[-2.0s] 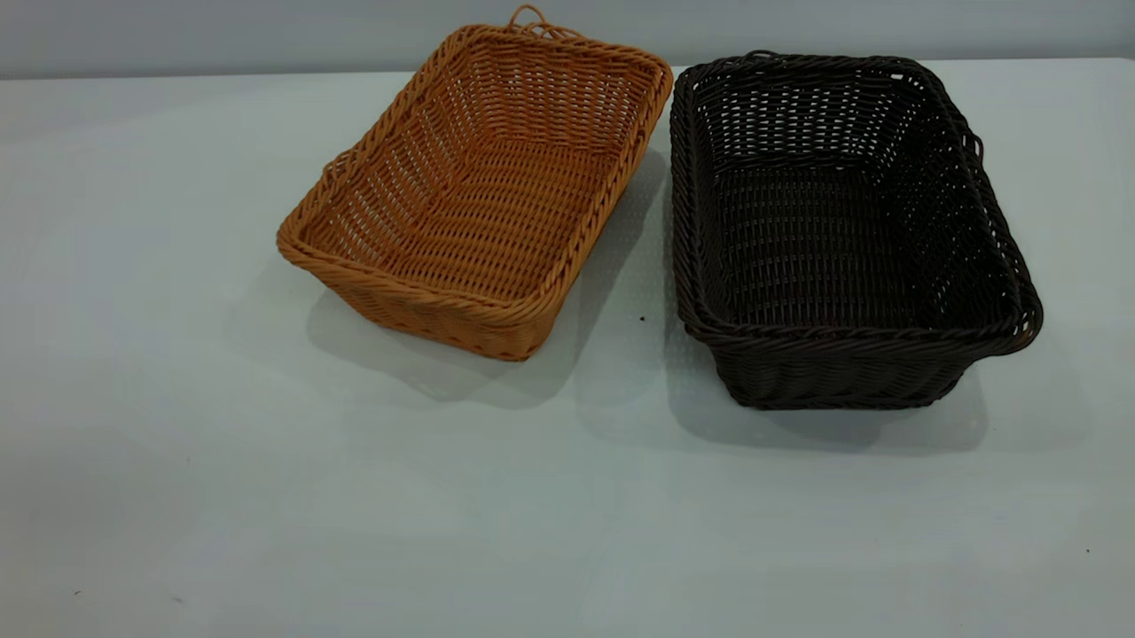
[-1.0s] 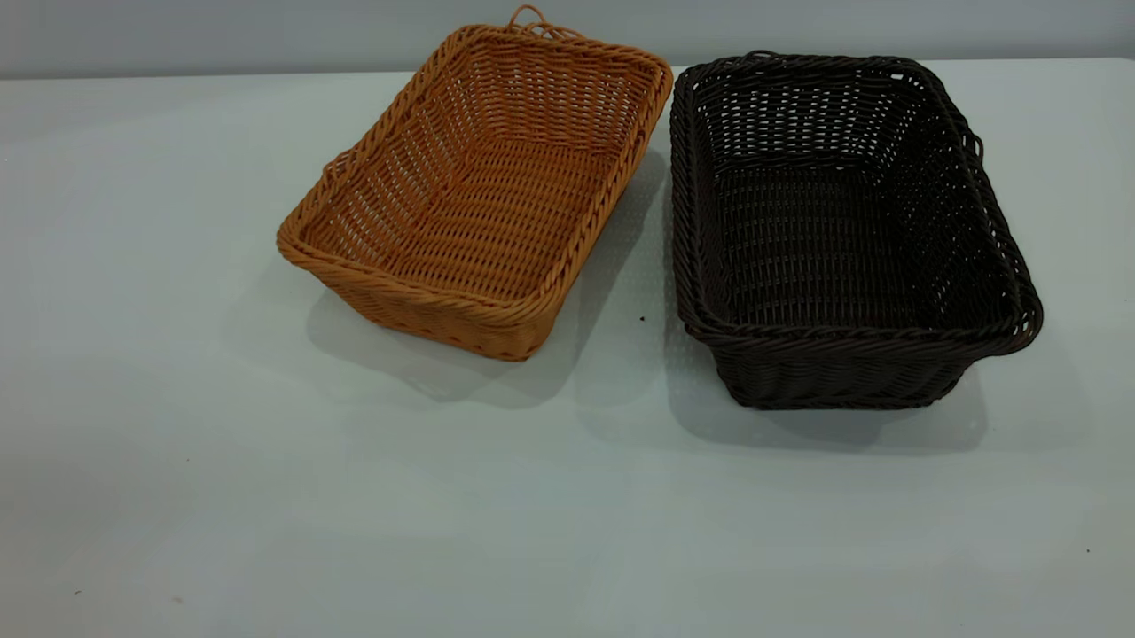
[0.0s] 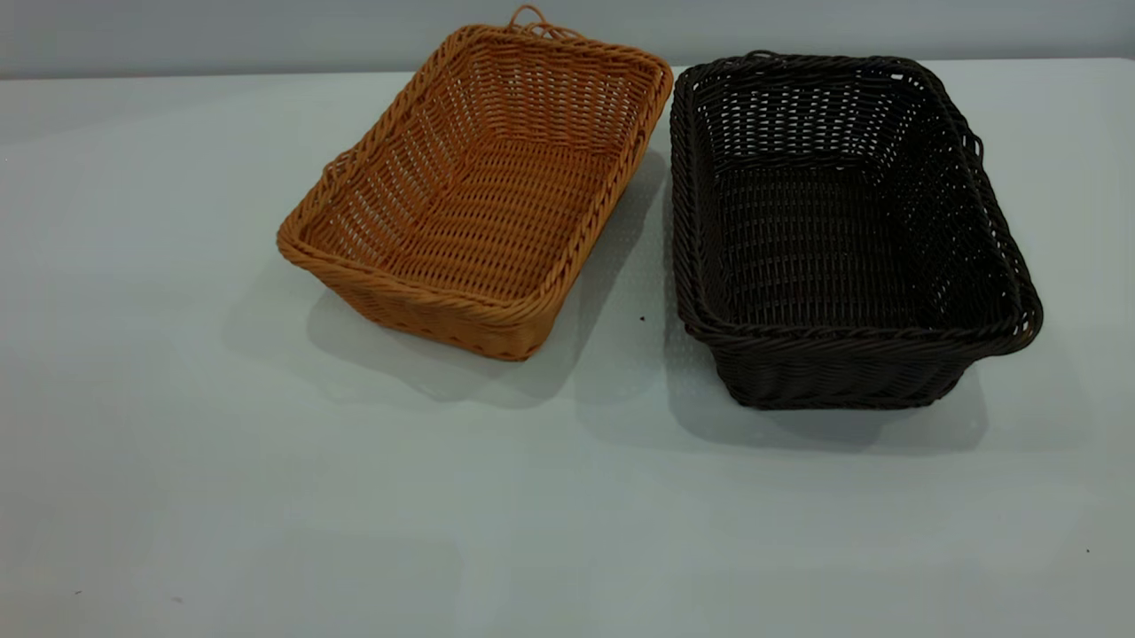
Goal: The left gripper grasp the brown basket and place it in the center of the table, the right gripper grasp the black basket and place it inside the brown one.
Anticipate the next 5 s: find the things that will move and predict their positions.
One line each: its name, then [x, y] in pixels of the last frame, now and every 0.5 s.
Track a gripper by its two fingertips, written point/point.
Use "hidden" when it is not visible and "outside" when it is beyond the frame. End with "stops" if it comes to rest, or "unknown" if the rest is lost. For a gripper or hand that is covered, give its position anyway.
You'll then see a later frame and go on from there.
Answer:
brown wicker basket: [481, 195] [481, 195] [481, 195] [481, 195] [460, 147] [435, 89] [414, 51] [404, 40] [405, 50] [437, 105] [560, 250]
black wicker basket: [844, 230] [844, 230] [844, 230] [844, 230] [844, 230] [844, 230] [844, 230] [843, 229] [839, 215] [901, 156] [1082, 8]
robot's left gripper: outside outside [241, 7]/[312, 25] [340, 118]/[399, 135] [377, 161]/[404, 170] outside outside outside outside outside [573, 140]/[574, 149]
robot's right gripper: outside outside outside outside outside [1009, 179]/[1110, 263] [793, 279]/[863, 367] [805, 352]/[864, 421] [871, 347]/[897, 374] [1104, 187]/[1113, 196] outside

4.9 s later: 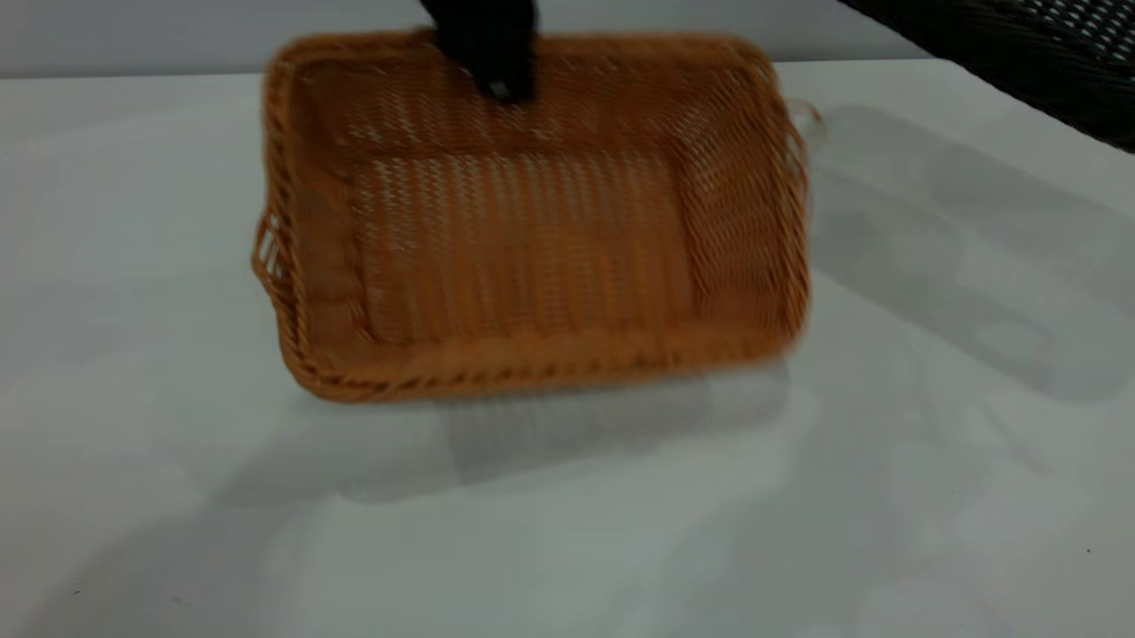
brown wicker basket: [536, 216] [634, 350] [649, 335] stops
black wicker basket: [1085, 7] [1070, 11] [1046, 16] [970, 48] [674, 131] [650, 223] [651, 267] [657, 292] stops
robot's left gripper: [532, 96]/[533, 105] [642, 229]/[641, 238] [654, 191]/[655, 237] outside/[470, 27] outside outside outside outside outside outside outside
robot's right gripper: outside outside outside outside [919, 108]/[929, 115] [865, 208]/[876, 213] [861, 245]/[871, 249] [826, 234]/[892, 261] [890, 12]/[987, 30] outside outside

